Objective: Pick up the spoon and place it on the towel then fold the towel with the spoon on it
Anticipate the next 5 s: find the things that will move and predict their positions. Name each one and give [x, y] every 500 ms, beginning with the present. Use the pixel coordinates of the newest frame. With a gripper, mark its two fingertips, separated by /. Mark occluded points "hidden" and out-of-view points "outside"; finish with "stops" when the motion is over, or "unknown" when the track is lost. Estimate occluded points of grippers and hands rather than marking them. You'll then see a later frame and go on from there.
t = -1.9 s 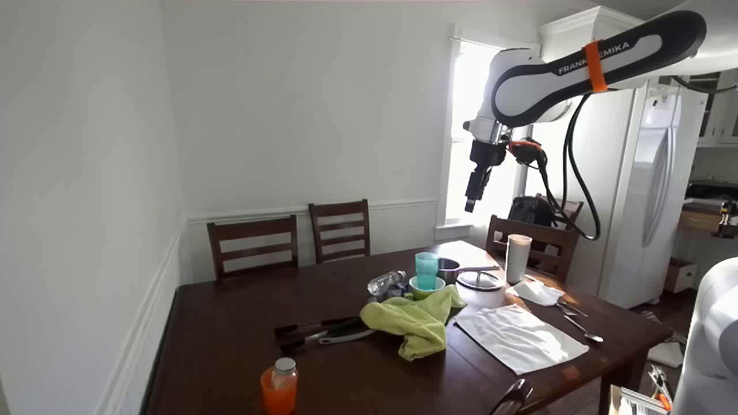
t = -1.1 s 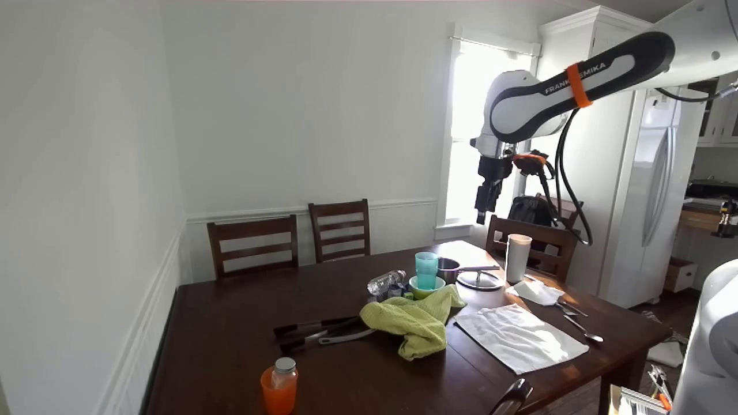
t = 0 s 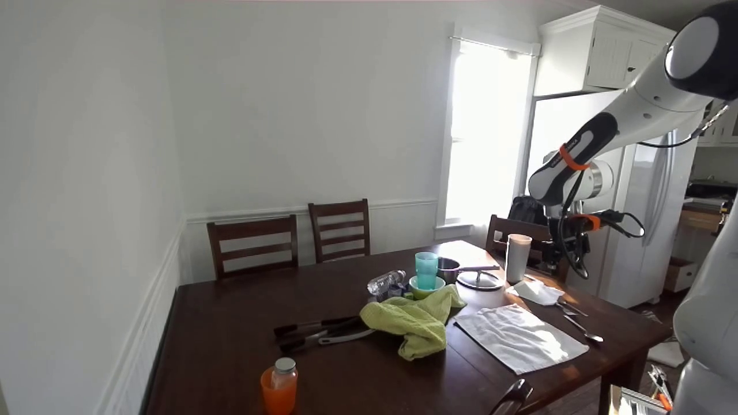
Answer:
metal spoon: [585, 330] [585, 330] [585, 330] [585, 330] [585, 330] [585, 330] [585, 330] [585, 330] [583, 326] [577, 318] [572, 310]
gripper: [580, 269]/[557, 277] [587, 284]/[562, 290] [589, 287]/[563, 293] [603, 308]/[573, 310] [599, 317]/[570, 317] [599, 318]/[569, 319] [605, 326]/[575, 327] [600, 330]/[571, 329] [586, 331]/[572, 330] [579, 329]/[576, 328] [573, 310]/[571, 310]

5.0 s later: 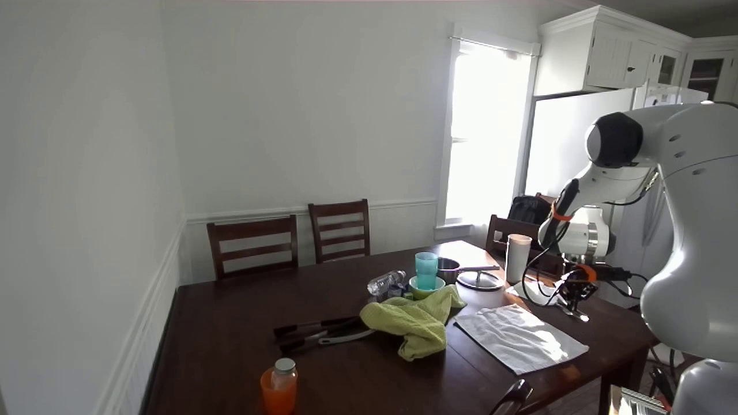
metal spoon: [572, 310] [553, 313] [533, 316] [515, 320] [513, 329] stops
gripper: [573, 310]/[571, 310] [556, 303]/[554, 304] [536, 318]/[534, 318] [518, 324]/[516, 324] [515, 331]/[513, 331] [516, 334]/[511, 335] [526, 321]/[510, 324] [529, 318]/[511, 322] [518, 317]/[499, 323] [506, 324]/[487, 330] [504, 330]/[484, 337]

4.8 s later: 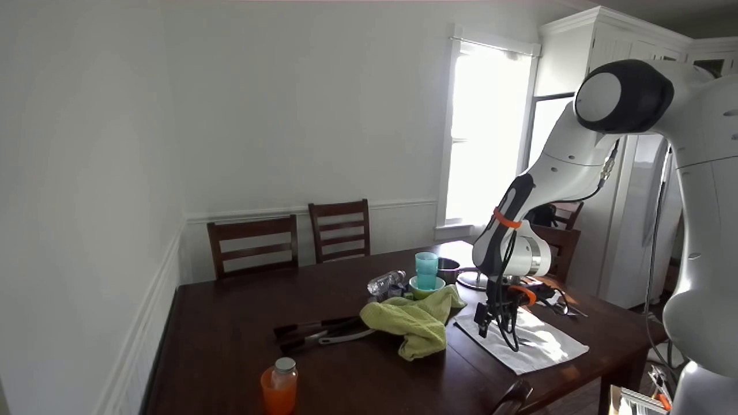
white towel: [520, 338] [520, 338] [520, 338] [523, 336] [526, 335] [529, 333] [531, 332] [534, 330] stops
gripper: [503, 329]/[483, 336] [502, 332]/[481, 340] [499, 338]/[480, 347] [494, 343]/[486, 347] [502, 333]/[501, 334] [506, 319]/[505, 319] [519, 319]/[518, 319] [532, 325]/[531, 325] [535, 324]/[533, 324] [549, 315]/[533, 317] [562, 312]/[535, 313]

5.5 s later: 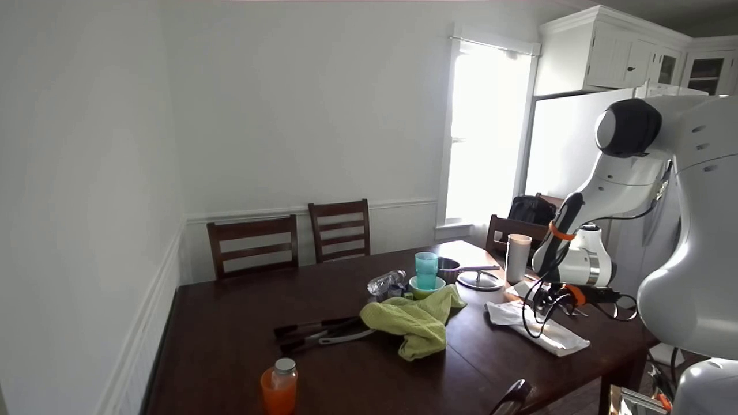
gripper: [568, 313]/[541, 313] [567, 314]/[541, 315] [570, 316]/[543, 316] [567, 319]/[541, 319] [561, 323]/[542, 323] [554, 322]/[548, 322] [549, 319]/[547, 320] [542, 308]/[539, 309] [533, 307]/[530, 308] [513, 312]/[511, 313] [506, 322]/[499, 325]

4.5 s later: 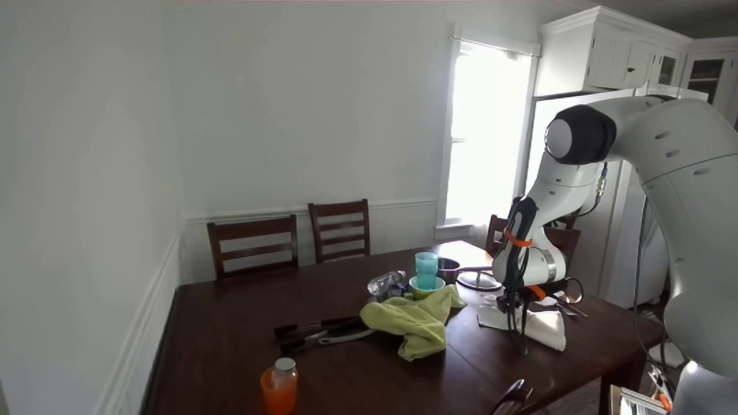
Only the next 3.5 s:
gripper: [513, 313]/[510, 314] [506, 322]/[498, 325] [508, 320]/[489, 324] [515, 323]/[490, 324] [514, 322]/[487, 322] [525, 306]/[499, 308] [534, 292]/[510, 295] [547, 272]/[523, 275]

